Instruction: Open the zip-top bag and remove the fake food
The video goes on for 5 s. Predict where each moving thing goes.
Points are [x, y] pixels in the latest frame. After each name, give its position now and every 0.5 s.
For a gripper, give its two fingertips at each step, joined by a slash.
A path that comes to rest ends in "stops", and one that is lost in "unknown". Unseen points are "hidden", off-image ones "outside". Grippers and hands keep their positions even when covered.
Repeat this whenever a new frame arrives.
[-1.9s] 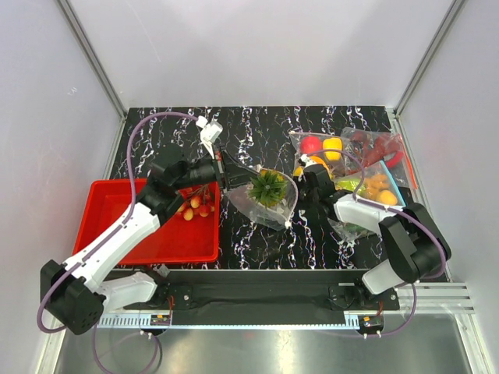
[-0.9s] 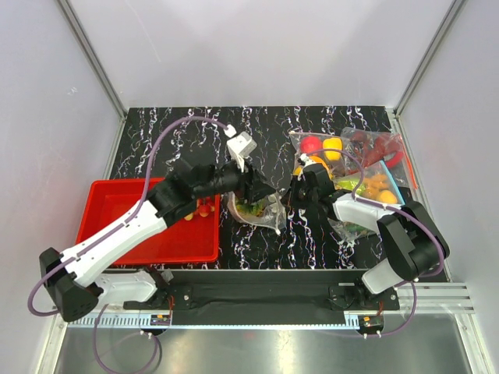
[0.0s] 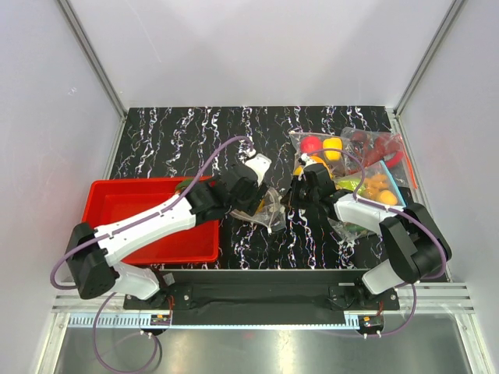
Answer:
clear zip-top bag with white dots: [258, 207] [258, 205] [251, 202] [244, 199] [246, 194] [256, 188] [260, 189] stops
toy pineapple: [250, 199] [250, 196] [243, 194] [237, 192] [243, 187] [262, 181] [261, 153] [185, 127] [163, 164] [154, 177] [151, 181]
robot's left gripper: [239, 189]/[256, 200] [242, 190]/[242, 190] [228, 187]/[228, 187] [226, 186]/[226, 186] [234, 183]/[234, 183] [244, 175]/[244, 175] [255, 151]/[255, 151] [174, 132]/[174, 132] [141, 173]/[141, 173] [142, 176]/[142, 176] [141, 179]/[141, 179]
robot's right gripper: [282, 201]/[282, 201] [278, 198]/[289, 199] [263, 188]/[278, 186] [254, 192]/[259, 191] [260, 191]/[260, 191] [271, 185]/[271, 185] [276, 185]/[276, 185] stops

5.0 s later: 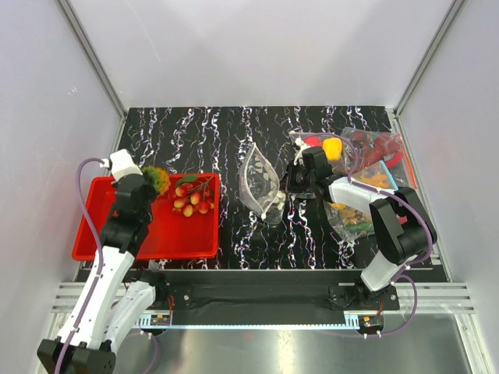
clear zip-top bag with white dots: [261, 185] [262, 186] [262, 186] [262, 186] [262, 188] [263, 192] [263, 195] [261, 191] [263, 193] [263, 196] [263, 197]
toy pineapple: [151, 181] [154, 184] [156, 189] [110, 213] stops
dark purple toy mangosteen: [272, 214] [272, 214] [272, 214] [272, 214] [271, 217] [271, 218] [271, 217] [277, 214] [278, 213] [275, 209] [270, 203]
robot's left gripper: [141, 179]/[141, 179] [145, 182]/[145, 182] [145, 186]/[146, 185] [133, 188]/[158, 179] [211, 160]/[234, 164] [265, 162]/[278, 168] [257, 176]/[269, 181] [252, 192]/[263, 197] [254, 195]/[265, 200] [258, 203]/[268, 208] [264, 199]/[275, 206]
robot's right gripper: [278, 187]/[278, 187] [277, 188]/[277, 188] [277, 189]/[277, 189] [277, 189]/[277, 189] [277, 191]/[277, 191] [277, 191]/[277, 191] [278, 190]/[278, 190] [282, 187]/[282, 187] [284, 195]/[296, 196] [287, 209]/[289, 209] [287, 212]/[287, 212]

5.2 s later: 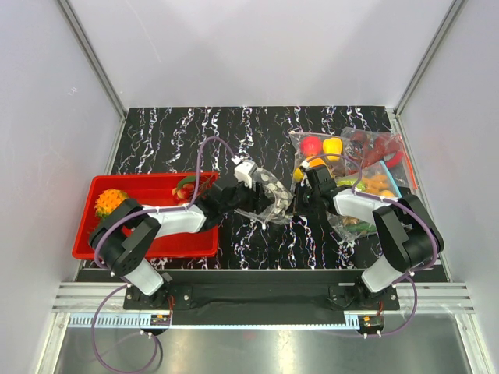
clear zip-top bag with white dots: [264, 197] [263, 196] [264, 196] [264, 196] [260, 199] [260, 201] [260, 202] [257, 203] [254, 204] stops
dark purple toy mangosteen: [267, 200] [266, 199] [270, 201] [273, 203] [266, 204] [257, 206] [252, 206] [228, 202] [204, 207] [197, 218] [198, 225]
robot's left gripper: [259, 195]/[271, 200] [256, 193]/[269, 197] [267, 197]/[279, 203] [270, 200]/[280, 204] [258, 201]/[270, 206] [248, 200]/[260, 206] [243, 198]/[254, 206] [217, 197]/[229, 203] [189, 211]/[203, 211] [181, 215]/[203, 215] [176, 213]/[203, 213]
robot's right gripper: [287, 212]/[287, 212] [287, 213]/[287, 213] [287, 213]/[287, 213] [287, 213]/[287, 213] [287, 211]/[287, 211] [287, 209]/[287, 209] [289, 210]/[289, 210] [288, 209]/[288, 209] [288, 207]/[288, 207] [288, 206]/[288, 206] [287, 201]/[287, 201]

